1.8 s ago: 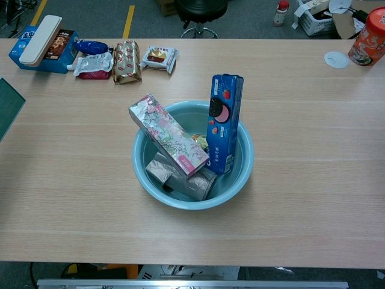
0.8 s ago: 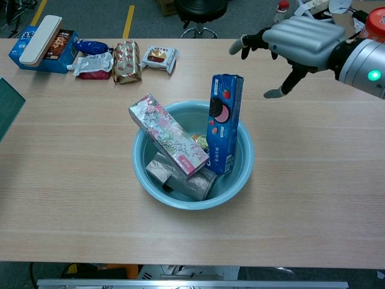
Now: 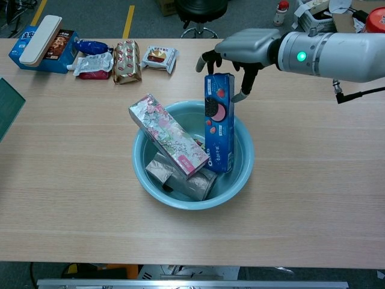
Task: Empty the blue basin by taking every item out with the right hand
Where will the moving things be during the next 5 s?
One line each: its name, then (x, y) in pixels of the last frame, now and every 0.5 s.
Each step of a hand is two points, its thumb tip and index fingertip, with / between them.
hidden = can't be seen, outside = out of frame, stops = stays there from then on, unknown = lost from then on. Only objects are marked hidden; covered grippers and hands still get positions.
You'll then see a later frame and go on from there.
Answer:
blue Oreo box: (219, 122) (225, 132) (236, 144) (236, 131) (236, 84) (245, 54) (223, 54) (208, 72) (213, 86) stops
pink floral box: (168, 136) (171, 138) (176, 141) (174, 141) (164, 141) stops
green snack packet: (194, 150) (196, 152) (199, 156) (195, 151) (188, 141) (194, 149) stops
blue plastic basin: (193, 155) (194, 159) (196, 166) (195, 164) (191, 156) stops
right robot hand: (233, 100)/(198, 70) (241, 109)/(208, 84) (265, 121)/(232, 97) (266, 112)/(245, 90) (272, 69)/(256, 40) (279, 44)/(270, 10) (253, 48)/(245, 16) (235, 61)/(221, 19) (233, 68)/(203, 15) (227, 97)/(175, 56) (218, 137)/(146, 115)

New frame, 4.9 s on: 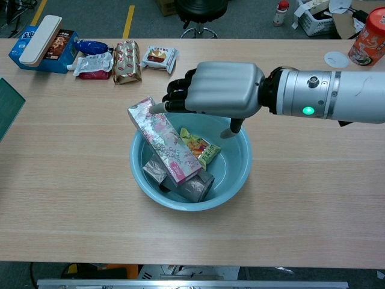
pink floral box: (164, 141) (164, 141) (164, 141) (160, 140) (161, 128) (220, 85) (252, 94) (261, 107) stops
right robot hand: (222, 135)/(150, 111) (202, 144)/(128, 131) (189, 149)/(123, 145) (178, 138)/(139, 144) (179, 128)/(143, 120) (236, 90)/(209, 73) (266, 99)/(243, 82) (277, 109)/(236, 82) (252, 107)/(205, 75) (223, 140)/(174, 117) (211, 158)/(166, 141)

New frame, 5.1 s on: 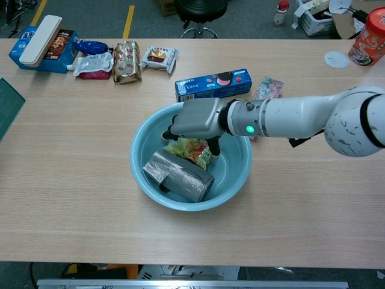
green snack packet: (194, 149) (194, 149) (200, 149) (200, 123) (218, 94) (228, 101) (227, 107) stops
gray trash bag roll: (179, 176) (179, 176) (179, 176) (179, 176) (179, 176) (179, 176) (179, 176) (179, 176) (179, 175) (186, 172) (191, 169)
right robot hand: (210, 160)/(165, 144) (205, 161)/(165, 144) (201, 155)/(184, 144) (203, 128)/(191, 112) (222, 94)/(209, 77) (228, 96)/(205, 77) (215, 125)/(176, 107) (209, 162)/(165, 158) (209, 181)/(166, 186) (207, 174)/(167, 178) (213, 166)/(169, 165)

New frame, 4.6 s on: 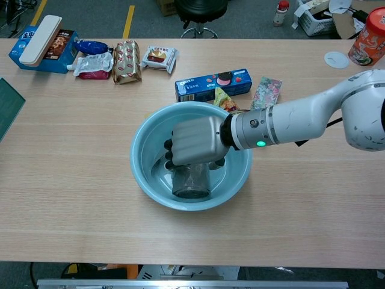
gray trash bag roll: (190, 169) (191, 169) (190, 169) (187, 168) (183, 164) (182, 161) (185, 116) (212, 81) (226, 81) (227, 88) (227, 90)
right robot hand: (211, 167)/(170, 170) (214, 165)/(169, 162) (210, 171)/(166, 168) (204, 171)/(165, 166) (199, 165)/(165, 160) (198, 162)/(166, 156) (204, 120)/(170, 105) (230, 86)/(201, 68) (240, 88)/(216, 70) (242, 82)/(206, 58) outside

